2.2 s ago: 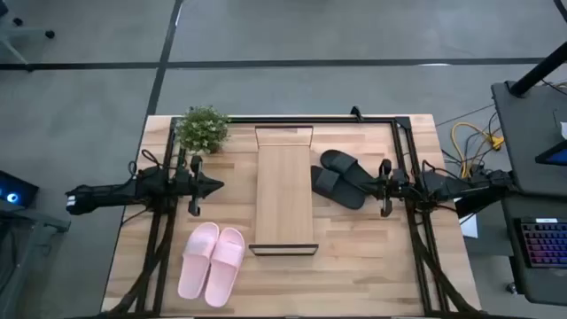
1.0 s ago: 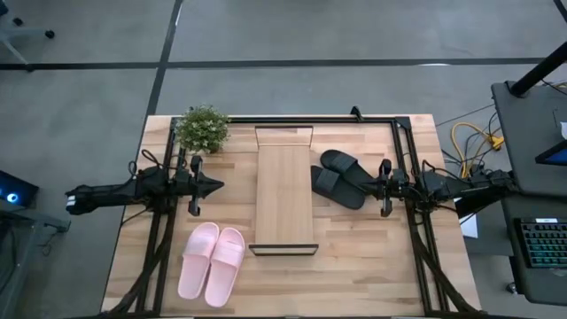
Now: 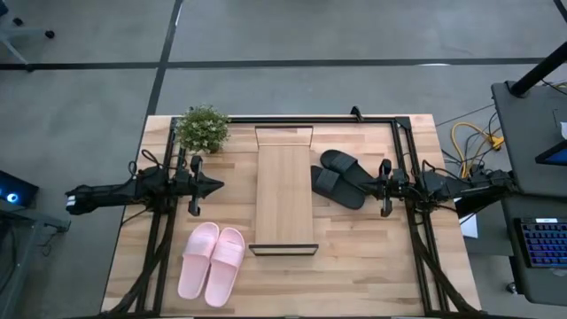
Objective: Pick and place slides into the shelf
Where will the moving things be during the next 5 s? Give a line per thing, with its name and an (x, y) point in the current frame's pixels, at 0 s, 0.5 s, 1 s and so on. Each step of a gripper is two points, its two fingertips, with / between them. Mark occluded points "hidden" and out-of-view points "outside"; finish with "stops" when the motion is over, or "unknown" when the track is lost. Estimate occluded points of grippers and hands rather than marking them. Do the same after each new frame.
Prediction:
robot's left gripper: (224, 185)/(224, 185) (224, 185)/(224, 185) (224, 185)/(224, 185) (224, 185)/(224, 185) (224, 185)/(224, 185) (223, 178)/(223, 178) (218, 166)/(218, 166) (223, 152)/(223, 152) (238, 138)/(238, 138) (243, 143)/(243, 143) (239, 147)/(239, 147)
robot's right gripper: (358, 184)/(358, 184) (358, 184)/(358, 184) (358, 184)/(358, 184) (358, 183)/(358, 183) (358, 183)/(358, 183) (358, 183)/(358, 183) (368, 173)/(368, 173) (386, 155)/(386, 155) (388, 142)/(388, 139) (381, 148)/(382, 142) (376, 150)/(379, 140)

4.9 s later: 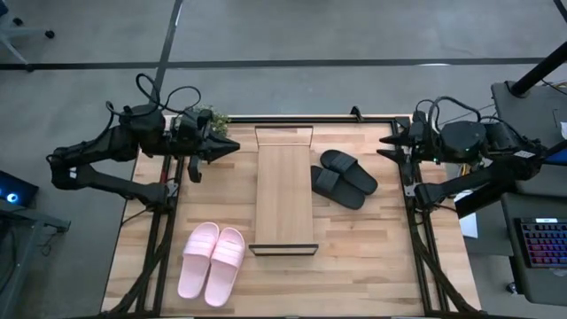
robot's right gripper: (377, 150)/(379, 141) (375, 154)/(379, 142) (373, 162)/(376, 149) (367, 174)/(370, 162) (357, 185)/(360, 177) (353, 176)/(358, 175) (351, 167)/(357, 169) (350, 167)/(356, 170) (347, 169)/(353, 173) (345, 167)/(350, 172) (339, 165)/(344, 170)

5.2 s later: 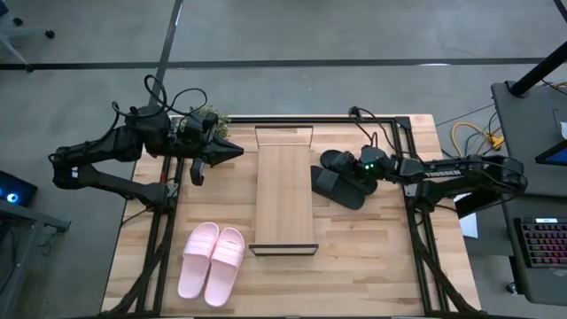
black slide sandal: (349, 172) (348, 169) (347, 165) (349, 153) (347, 148) (333, 147) (314, 146) (299, 145) (295, 148) (291, 148) (289, 149)
robot's right gripper: (335, 165)/(340, 169) (337, 166)/(337, 166) (338, 160)/(338, 161) (340, 150)/(341, 150) (340, 147)/(340, 147) (326, 151)/(327, 151) (306, 148)/(306, 148) (289, 149)/(289, 149) (286, 154)/(286, 154) (283, 152)/(283, 152) (281, 157)/(281, 157)

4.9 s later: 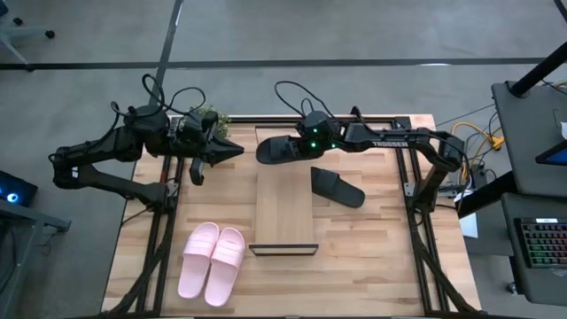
black slide sandal: (290, 149) (287, 151) (284, 153) (284, 155) (284, 157) (283, 159) stops
robot's right gripper: (282, 155)/(282, 155) (275, 158)/(275, 158) (276, 159)/(276, 159) (275, 159)/(275, 159) (276, 160)/(276, 160) (274, 158)/(277, 158) (277, 156)/(282, 156) (277, 157)/(283, 157) (280, 152)/(286, 151) (287, 149)/(294, 147) (304, 153)/(310, 151)

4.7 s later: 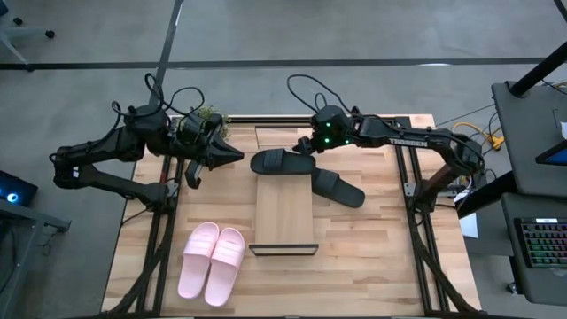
robot's right gripper: (293, 150)/(299, 148) (313, 157)/(319, 157) (324, 164)/(329, 165) (325, 173)/(331, 174) (327, 182)/(333, 182) (330, 185)/(336, 185) (332, 187)/(338, 188) (325, 188)/(331, 190) (320, 185)/(326, 187) (321, 182)/(327, 184) (321, 180)/(326, 182)

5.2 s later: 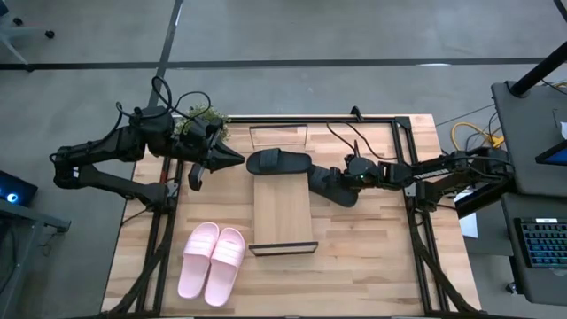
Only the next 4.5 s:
black slide sandal: (330, 184) (330, 184) (332, 185) (337, 184) (347, 181) (349, 181) (346, 179) (337, 178) (318, 181) (297, 185)
robot's right gripper: (322, 180)/(326, 182) (324, 180)/(326, 181) (326, 182)/(326, 182) (334, 181)/(334, 181) (343, 178)/(343, 178) (346, 179)/(346, 179) (344, 177)/(344, 177) (334, 180)/(334, 180) (318, 184)/(318, 184) (292, 186)/(292, 186)

